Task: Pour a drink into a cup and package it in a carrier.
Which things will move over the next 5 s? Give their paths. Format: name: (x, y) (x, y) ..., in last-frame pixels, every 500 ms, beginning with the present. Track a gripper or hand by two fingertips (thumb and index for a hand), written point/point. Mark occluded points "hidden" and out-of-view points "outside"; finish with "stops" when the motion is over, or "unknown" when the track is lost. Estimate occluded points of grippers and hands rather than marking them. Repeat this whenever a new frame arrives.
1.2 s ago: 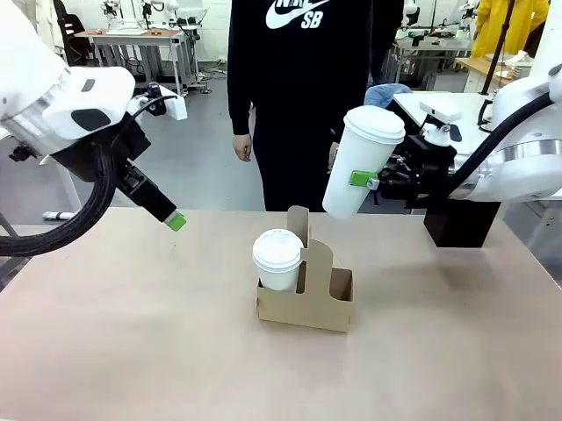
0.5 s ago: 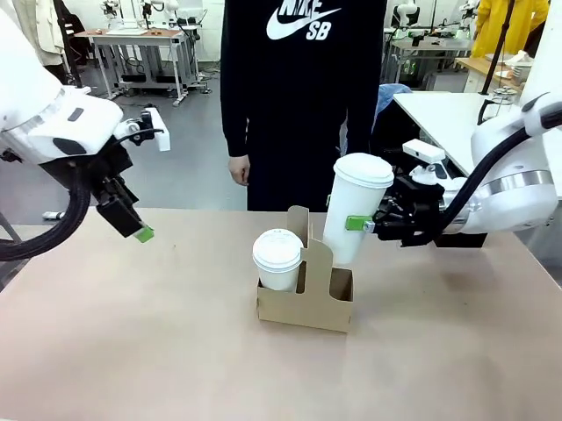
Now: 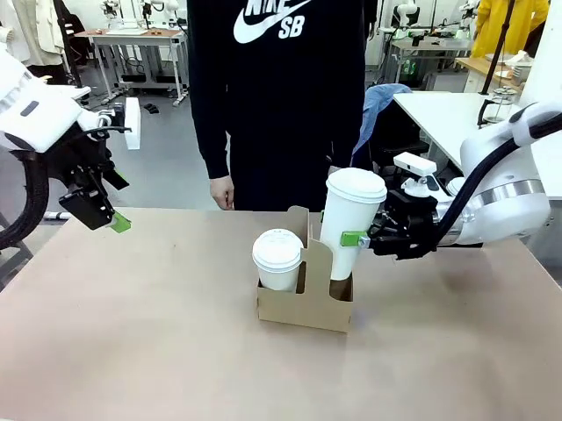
white lidded paper cup: (350, 223) (350, 240) (350, 253) (350, 262) (345, 270) (343, 273) (343, 280) (356, 284) stops
white lidded paper cup: (278, 267) (277, 269) (277, 269) (283, 266) (282, 268) (282, 267) (286, 265) (308, 258) (313, 256) stops
brown cardboard cup carrier: (306, 283) (305, 285) (305, 285) (309, 283) (308, 285) (308, 284) (310, 284) (328, 286) stops
hand on the left: (230, 206)/(228, 210) (213, 207)/(210, 211) (219, 208)/(215, 213) (235, 208)/(232, 213) (251, 208)/(247, 213) stops
hand on the right: (329, 190)/(333, 197) (327, 195)/(330, 203) (323, 208)/(328, 211) (339, 206)/(336, 211) (349, 204)/(345, 210) (352, 206)/(349, 211) (353, 208)/(354, 212) stops
robot's right gripper: (322, 219)/(341, 236) (322, 236)/(340, 256) (323, 249)/(338, 271) (323, 259)/(337, 282) (319, 268)/(332, 291) (318, 270)/(332, 295) (325, 270)/(341, 299) (357, 276)/(371, 307) (382, 262)/(393, 290) (439, 261)/(445, 279) (486, 253)/(491, 267)

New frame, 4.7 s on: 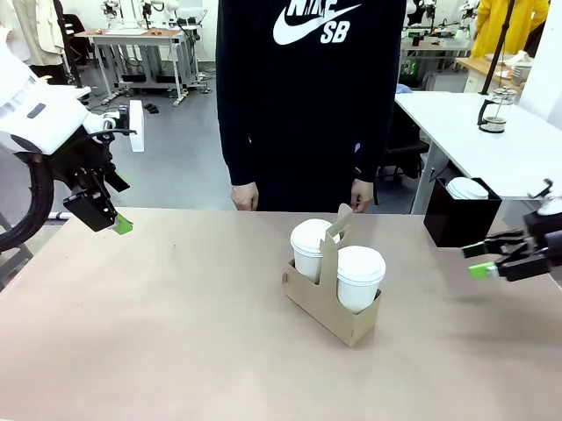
white lidded paper cup: (358, 285) (358, 285) (358, 285) (357, 284) (349, 264) (351, 188) (422, 134) (469, 104) (479, 107) (489, 111) (492, 112)
white lidded paper cup: (313, 256) (313, 256) (313, 256) (312, 255) (314, 236) (354, 168) (444, 132) (501, 111) (508, 112) (515, 113) (518, 114)
brown cardboard cup carrier: (332, 286) (332, 286) (332, 286) (331, 285) (330, 266) (355, 190) (430, 142) (479, 114) (490, 116) (501, 118) (504, 118)
hand on the left: (254, 209)/(250, 213) (257, 208)/(254, 213) (279, 200)/(280, 205) (317, 189)/(327, 188) (337, 219)/(346, 219) (365, 148)/(375, 145) (452, 105)/(460, 101) (507, 80)/(515, 77) (515, 83)/(524, 81) (522, 86)/(533, 84) (523, 85)/(535, 80)
hand on the right: (354, 207)/(356, 212) (354, 207)/(356, 212) (355, 208)/(357, 212) (355, 199)/(354, 204) (340, 171)/(341, 176) outside outside outside outside outside outside
robot's right gripper: (469, 255)/(475, 271) (485, 254)/(489, 268) stops

